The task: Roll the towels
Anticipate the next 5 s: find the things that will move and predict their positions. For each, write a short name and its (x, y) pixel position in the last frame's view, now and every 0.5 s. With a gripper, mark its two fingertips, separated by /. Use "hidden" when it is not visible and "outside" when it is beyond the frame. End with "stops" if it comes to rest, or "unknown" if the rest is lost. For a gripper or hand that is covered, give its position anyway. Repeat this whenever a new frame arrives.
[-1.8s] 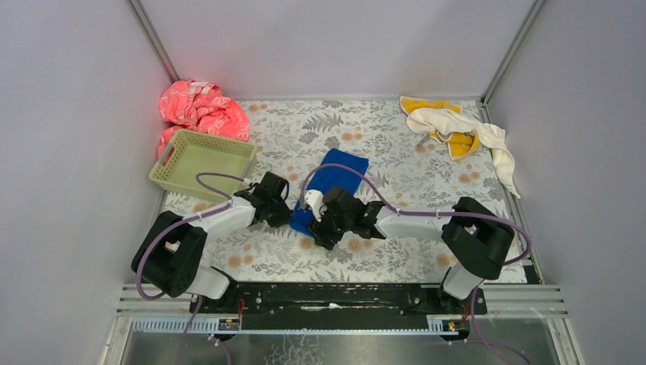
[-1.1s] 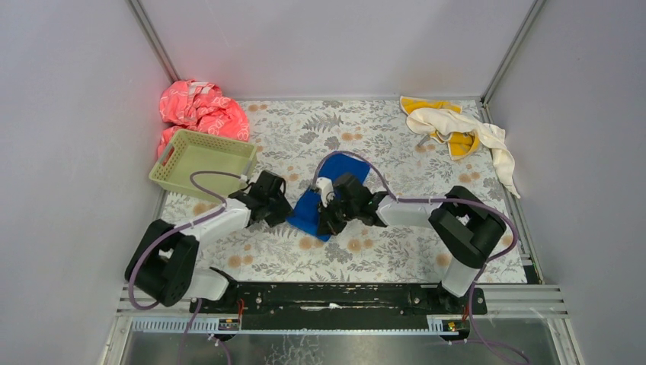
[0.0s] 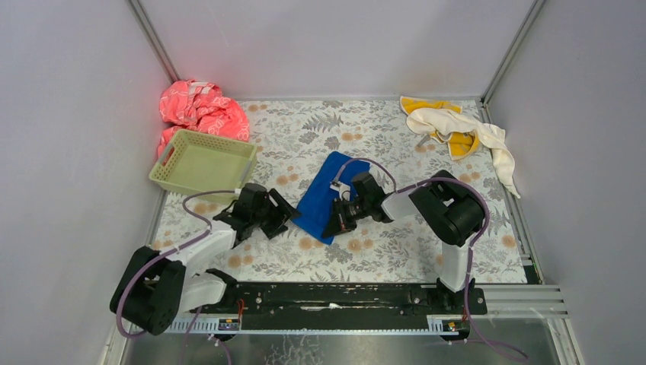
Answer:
robot's right gripper: (323, 236)/(323, 236) (324, 235)/(325, 235) (315, 229)/(324, 219) (317, 243)/(324, 229) (319, 242)/(324, 231) (314, 242)/(314, 242) (317, 238)/(317, 238) (320, 237)/(320, 237) (321, 231)/(329, 225) (315, 244)/(322, 230) (318, 240)/(320, 234)

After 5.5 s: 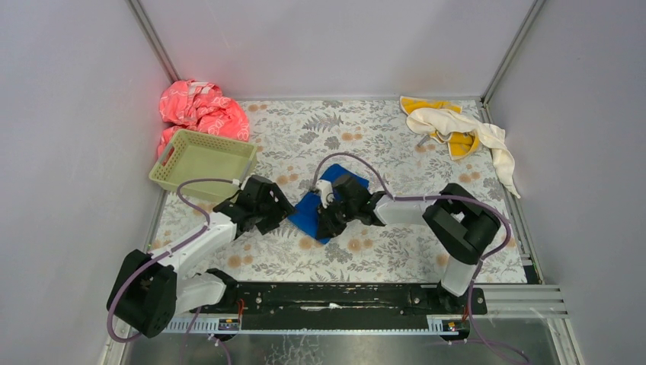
robot's left gripper: (279, 224)/(296, 211) (288, 222)/(303, 211) (291, 219)/(304, 211) (292, 219)/(304, 210) (293, 219)/(304, 209) (284, 220)/(298, 208) (280, 221)/(296, 208) (289, 217)/(303, 206) stops
robot's right gripper: (317, 236)/(318, 235) (323, 232)/(323, 233) (325, 219)/(335, 213) (317, 239)/(324, 222) (323, 236)/(327, 224) (321, 225)/(322, 224) (317, 231)/(318, 231) (319, 229)/(324, 229) (317, 225)/(328, 210) (319, 239)/(326, 223) (320, 229)/(324, 218)

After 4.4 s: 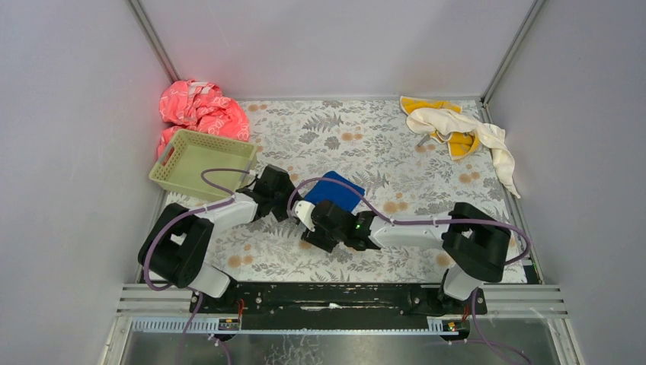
blue towel: (329, 204) (328, 201) (325, 205) (323, 213) (328, 214) (334, 213) (337, 212) (331, 216) stops
robot's left gripper: (294, 213)/(306, 204) (291, 214)/(305, 203) (278, 213)/(296, 199) (284, 223)/(302, 210) (298, 219)/(314, 209) (303, 218)/(318, 209) (304, 217)/(320, 208) (304, 217)/(321, 207) (291, 218)/(310, 204) (297, 223)/(315, 210) (304, 219)/(321, 207)
robot's right gripper: (319, 239)/(326, 223) (319, 231)/(324, 218) (319, 225)/(320, 223) (320, 230)/(321, 230) (324, 231)/(328, 230) (323, 234)/(336, 222) (325, 237)/(336, 221) (329, 236)/(334, 228) (326, 237)/(329, 233) (328, 234)/(330, 233) (333, 226)/(346, 220)

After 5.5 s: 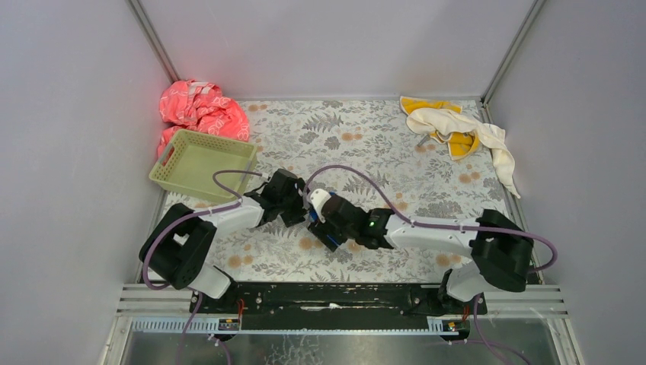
robot's left gripper: (304, 218)/(321, 207) (304, 218)/(321, 207) (294, 212)/(314, 197) (297, 231)/(316, 215) (311, 230)/(327, 216) (315, 226)/(331, 212) (318, 224)/(329, 215) (320, 222)/(330, 214) (319, 222)/(331, 213) (318, 222)/(333, 210) (323, 220)/(335, 210)
robot's right gripper: (324, 237)/(336, 220) (332, 233)/(339, 222) (328, 232)/(332, 228) (322, 232)/(325, 231) (326, 230)/(328, 232) (326, 230)/(328, 232) (327, 226)/(331, 231) (336, 225)/(349, 221) (327, 230)/(338, 221) (333, 227)/(337, 224) (333, 227)/(337, 225)

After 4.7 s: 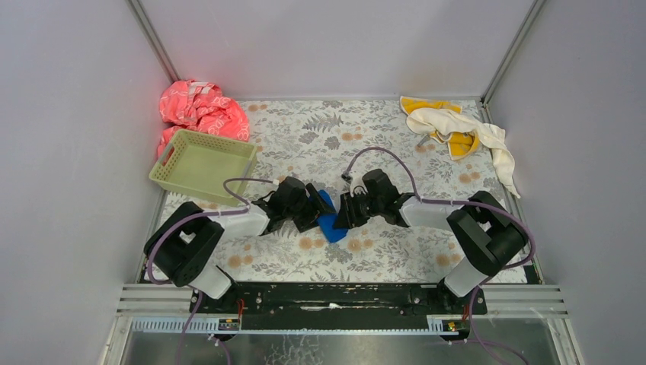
blue towel: (330, 216) (330, 214) (297, 181) (253, 159) (237, 161) (234, 170) (239, 174) stops
robot's left gripper: (319, 222)/(334, 210) (325, 218)/(333, 212) (295, 188)/(303, 185) (240, 150)/(249, 149) (232, 160)/(240, 158) (230, 171)/(238, 171) (236, 175)/(244, 175) (236, 176)/(251, 176) (231, 170)/(254, 170) (237, 158)/(264, 153) (248, 172)/(277, 170)
robot's right gripper: (334, 226)/(338, 224) (333, 226)/(338, 225) (345, 217)/(359, 207) (349, 222)/(363, 210) (350, 225)/(363, 214) (350, 226)/(363, 214) (350, 226)/(363, 214) (349, 225)/(362, 214) (350, 226)/(363, 215) (359, 186)/(383, 174) (416, 138)/(440, 136)

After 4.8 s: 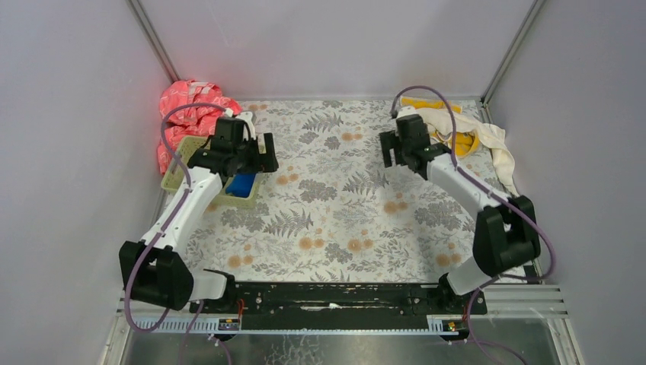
cream towel: (470, 136) (470, 136) (468, 112) (462, 50) (397, 115) (363, 175) stops
robot's left gripper: (249, 167)/(278, 164) (244, 169)/(274, 167) (243, 171)/(273, 169) (243, 170)/(273, 168) (250, 171)/(280, 168) (281, 199)/(310, 199) (320, 198)/(349, 204) (336, 214)/(357, 225) (335, 213)/(345, 221) (331, 215)/(334, 218) (314, 204)/(316, 205)
robot's right gripper: (390, 157)/(415, 152) (440, 126)/(458, 126) (453, 126)/(453, 126) (499, 39)/(499, 39) (382, 106)/(384, 105) (367, 184)/(383, 178) (388, 169)/(402, 169) (396, 175)/(410, 177) (400, 174)/(415, 177) (406, 173)/(420, 177) (418, 157)/(431, 162)

